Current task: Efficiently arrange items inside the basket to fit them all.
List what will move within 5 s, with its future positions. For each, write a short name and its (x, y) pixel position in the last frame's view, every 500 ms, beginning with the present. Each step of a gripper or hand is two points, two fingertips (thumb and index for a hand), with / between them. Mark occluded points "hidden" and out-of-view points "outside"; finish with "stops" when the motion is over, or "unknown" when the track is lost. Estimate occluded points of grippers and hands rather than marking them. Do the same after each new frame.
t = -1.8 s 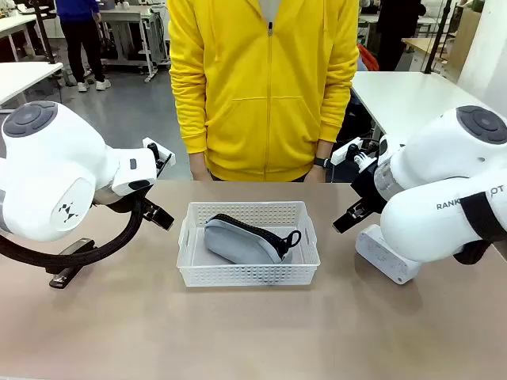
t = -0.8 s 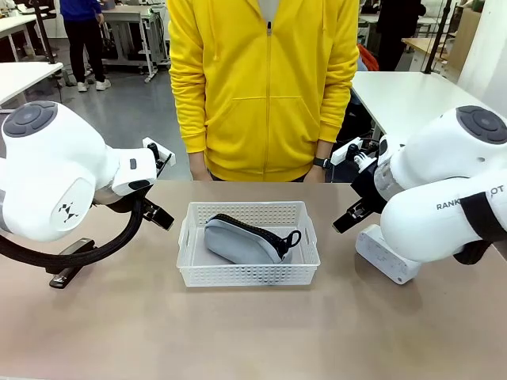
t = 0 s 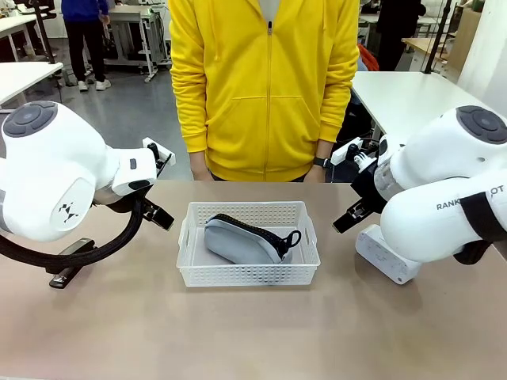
gray pencil case with black zipper: (248, 241) (248, 241) (248, 241) (248, 241) (248, 241) (265, 237) (282, 234) (286, 234) stops
hand on the left: (214, 188)/(208, 199) (215, 187)/(209, 198) (215, 185)/(209, 197) (222, 190)/(215, 206) (231, 213)/(223, 231) (254, 202)/(247, 221) (278, 191)/(272, 210) (256, 186)/(250, 203) (223, 183)/(217, 197) (199, 184)/(194, 196) (195, 187)/(190, 199)
hand on the right: (303, 188)/(309, 200) (303, 188)/(308, 200) (299, 185)/(304, 198) (276, 197)/(281, 209) (242, 225)/(264, 233) (260, 224)/(280, 231) (279, 224)/(297, 228) (288, 210)/(301, 216) (294, 193)/(302, 202) (296, 185)/(300, 196) (295, 187)/(299, 199)
robot's left gripper: (169, 227)/(141, 209) (182, 223)/(153, 217) (98, 129)/(95, 159) outside outside outside stops
robot's right gripper: (362, 209)/(336, 227) (365, 222)/(338, 225) (455, 177)/(455, 141) outside outside outside outside outside outside outside (499, 207)/(481, 177)

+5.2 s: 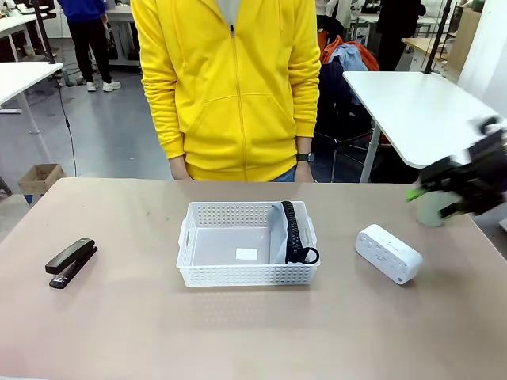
white rectangular speaker: (389, 254) (389, 254) (389, 254) (389, 254) (389, 254) (389, 254) (389, 254) (390, 253) (394, 250) (395, 250) (393, 237)
hand on the left: (194, 187)/(189, 199) (205, 187)/(200, 199) (219, 186)/(214, 198) (222, 185)/(216, 197) (212, 188)/(207, 199) stops
hand on the right: (295, 188)/(299, 199) (301, 189)/(305, 201) (312, 189)/(317, 201) (320, 190)/(324, 202) (309, 191)/(314, 203) stops
robot's right gripper: (448, 214)/(418, 193) (400, 253)/(360, 249) (426, 241)/(384, 234) (428, 240)/(387, 233) (422, 238)/(383, 240) (402, 225)/(379, 241) (404, 229)/(381, 244) (397, 246)/(380, 262) (393, 239)/(377, 255) (383, 251)/(380, 254) (387, 248)/(378, 257)

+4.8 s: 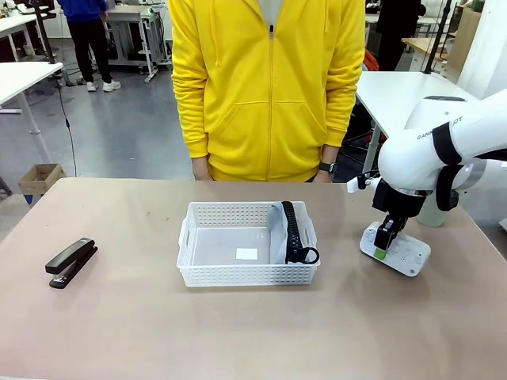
white rectangular speaker: (395, 249) (389, 220) (383, 190) (382, 183) (362, 180) (302, 188) (237, 207) (229, 226) (233, 241) (236, 245) (237, 248)
hand on the right: (312, 191)/(317, 203) (311, 191)/(316, 203) (311, 191)/(316, 203) (309, 191)/(314, 203) (307, 190)/(311, 202) (303, 189)/(309, 201) stops
robot's right gripper: (383, 253)/(382, 254) (382, 243)/(373, 252) (377, 191)/(365, 201) (376, 183)/(362, 193) (372, 182)/(359, 194) (298, 184)/(288, 198) (226, 205)/(219, 217) (223, 222)/(216, 233) (228, 243)/(221, 256) (235, 236)/(223, 258) (234, 235)/(222, 258)

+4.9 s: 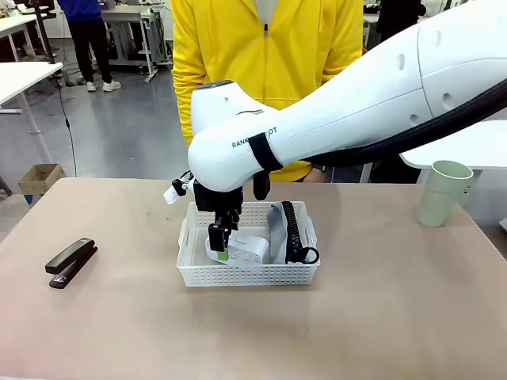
white rectangular speaker: (237, 248) (237, 248) (237, 248) (237, 248) (236, 249) (228, 263) (227, 267) stops
hand on the left: (214, 185)/(209, 197) (217, 181)/(210, 191) (221, 172)/(215, 182) (225, 169)/(218, 185) (231, 203)/(208, 232) (229, 225)/(195, 253) (223, 179)/(216, 195) (205, 181)/(203, 193) (196, 190)/(192, 202) stops
hand on the right: (302, 188)/(307, 199) (296, 181)/(301, 193) (289, 173)/(294, 183) (278, 172)/(283, 186) (253, 208)/(267, 244) (249, 215)/(259, 254) (254, 177)/(250, 203) (276, 181)/(277, 196) (288, 188)/(293, 200) (290, 189)/(295, 201) (294, 189)/(298, 201)
robot's left gripper: outside outside outside outside outside outside outside outside outside (48, 201)/(17, 215) (45, 219)/(7, 216)
robot's right gripper: (234, 237)/(223, 258) (239, 216)/(225, 240) (300, 166)/(279, 182) (402, 189)/(383, 183) (451, 189)/(439, 169) (443, 184)/(429, 166) stops

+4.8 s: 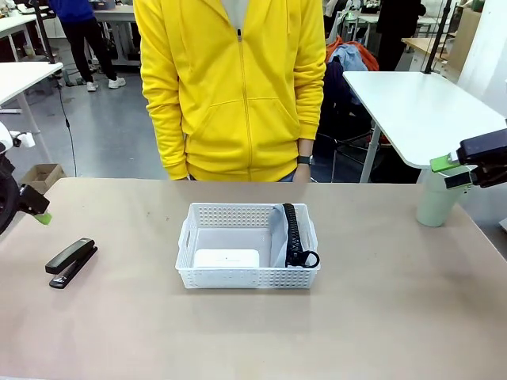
black stapler: (71, 262) (71, 262) (71, 262) (71, 262) (71, 262) (71, 262) (70, 262) (66, 260) (60, 250) (43, 223) (19, 196)
hand on the left: (191, 193)/(187, 205) (200, 192)/(195, 204) (209, 191)/(204, 203) (216, 190)/(211, 202) stops
hand on the right: (292, 189)/(296, 201) (297, 189)/(302, 201) (302, 189)/(307, 201) (307, 189)/(311, 201) (307, 189)/(311, 201) (307, 189)/(311, 201) (307, 189)/(311, 201) (307, 190)/(311, 202) (308, 190)/(313, 202) stops
robot's left gripper: (45, 221)/(7, 219) (47, 223)/(8, 221) (58, 233)/(22, 228) (71, 256)/(39, 249) (76, 273)/(45, 265) (83, 270)/(53, 261) (74, 267)/(64, 264) (78, 266)/(64, 262) (73, 258)/(61, 254) (61, 224)/(47, 223) (33, 195)/(19, 195)

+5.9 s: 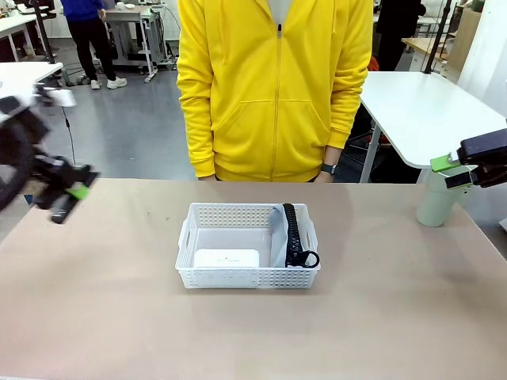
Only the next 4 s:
black stapler: (66, 193) (181, 203) (226, 227) (226, 233) (226, 240) (226, 243) stops
hand on the left: (219, 192)/(213, 203) (218, 192)/(212, 203) (217, 192)/(212, 203) (217, 191)/(211, 203) (216, 191)/(211, 203) (216, 191)/(211, 203) (216, 190)/(211, 202) (217, 181)/(211, 192) (212, 190)/(210, 208)
hand on the right: (312, 191)/(317, 203) (312, 191)/(317, 203) (310, 191)/(314, 203) (309, 190)/(314, 202) (308, 190)/(313, 202) (308, 190)/(313, 202) (307, 189)/(312, 201) (296, 181)/(302, 192) (265, 192)/(259, 212)
robot's left gripper: (75, 195)/(63, 193) (191, 208)/(183, 203) (232, 233)/(226, 227) (230, 245)/(224, 238) (233, 252)/(227, 244) (233, 254)/(224, 240) (234, 238)/(219, 218) (199, 168)/(179, 156) (95, 151)/(78, 155)

